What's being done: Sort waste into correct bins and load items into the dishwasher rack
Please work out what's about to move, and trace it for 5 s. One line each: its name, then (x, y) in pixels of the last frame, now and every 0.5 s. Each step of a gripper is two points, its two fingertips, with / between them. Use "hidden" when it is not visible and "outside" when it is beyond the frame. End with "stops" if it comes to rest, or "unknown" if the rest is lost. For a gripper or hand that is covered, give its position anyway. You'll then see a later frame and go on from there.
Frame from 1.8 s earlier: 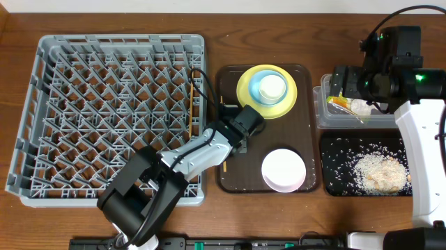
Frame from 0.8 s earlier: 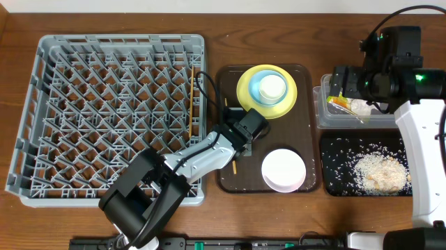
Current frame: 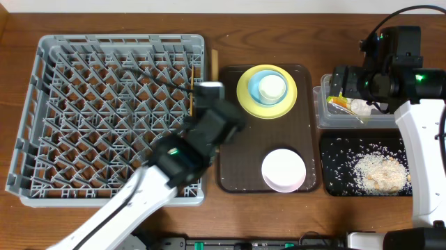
wooden chopstick: (216, 101) hidden hidden hidden (197, 127) stops
pink bowl: (284, 170) (284, 170) (284, 170) (284, 170) (284, 170) (281, 170) (269, 167) (256, 165) (249, 164) (248, 165) (247, 167)
robot's left gripper: (208, 111)/(209, 111) (189, 116)/(190, 116) (181, 120)/(196, 120) (218, 136)/(231, 137) (255, 163)/(267, 166) (246, 170)/(257, 173) (220, 148)/(231, 150) (248, 159)/(257, 161) (265, 174)/(273, 177) (262, 174)/(270, 177) (265, 172)/(266, 173)

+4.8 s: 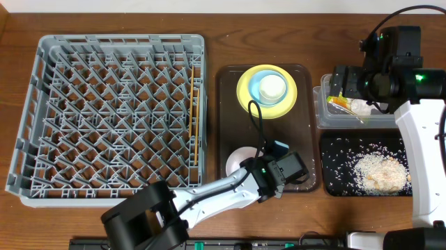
pink bowl: (247, 167) hidden hidden hidden (181, 60) (177, 54) (181, 81) (179, 81) stops
robot's left gripper: (265, 175)/(267, 176) (262, 117)/(263, 118) (194, 30)/(194, 29) (187, 48)/(187, 48) (173, 53)/(170, 39) (133, 40)/(125, 24) (151, 36)/(144, 21) (221, 41)/(218, 31) (235, 63)/(245, 41) (243, 75)/(272, 76) (279, 87)/(295, 96)

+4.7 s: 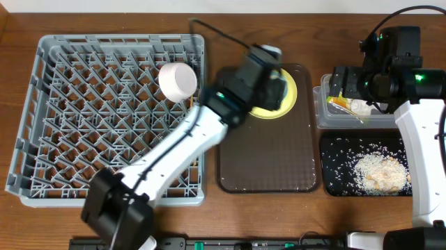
white cup: hidden hidden (272, 89) (270, 89) hidden (220, 99) (229, 112) hidden hidden hidden hidden
robot's left gripper: (260, 81)/(283, 88) (279, 87)/(291, 94) (277, 89)/(284, 94) (276, 89)/(277, 90) (233, 67)/(234, 67) (211, 90)/(212, 90) (190, 96)/(196, 89) (225, 107)/(245, 110) (232, 111)/(243, 114) (238, 115)/(245, 117) (239, 117)/(244, 119)

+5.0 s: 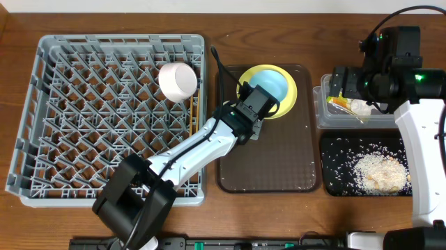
white cup: hidden hidden (204, 95) (204, 103) (188, 119) (182, 122) stops
robot's left gripper: (239, 117)/(244, 119) (245, 117)/(246, 117) (204, 80)/(204, 80) (197, 95)/(197, 95) (179, 106)/(183, 98) (151, 105)/(160, 88) (174, 81)/(193, 78) (265, 85)/(286, 91) (268, 95)/(287, 102) (267, 93)/(283, 101) (253, 101)/(260, 104)

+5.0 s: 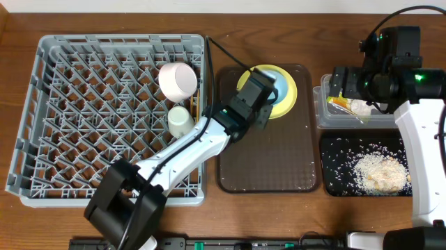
light blue bowl: (268, 87) (261, 101) (255, 114) (250, 125) (249, 127) (248, 129) (247, 127) (247, 126) (244, 128) (218, 122) (199, 132)
yellow plate: (267, 92) (261, 107) (254, 122) (249, 135) (249, 136) (249, 137) stops
robot's left gripper: (253, 101)/(260, 104) (252, 108)/(259, 111) (245, 119)/(251, 122) (224, 148)/(235, 153) (229, 122)/(261, 133) (264, 133)/(273, 137) (261, 133)/(270, 137) (260, 135)/(266, 138) (262, 137)/(262, 137) (235, 117)/(236, 117) (202, 126)/(203, 126)

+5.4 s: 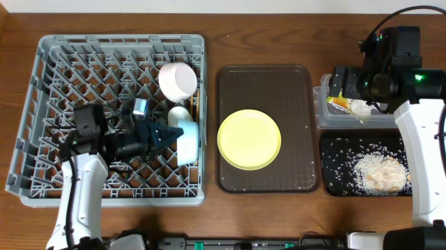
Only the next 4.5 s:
light blue bowl: (187, 142) (172, 139) (171, 140) (178, 143) (180, 144) (180, 145) (182, 146) (183, 148) (177, 151) (169, 154)
robot's left gripper: (181, 133)/(182, 132) (158, 128)/(158, 128) (158, 128)/(158, 128) (168, 132)/(168, 131) (169, 133)/(169, 133) (169, 134)/(169, 133) (168, 132)/(167, 131) (172, 134)/(171, 134) (167, 136)/(167, 124) (156, 139)/(162, 124)

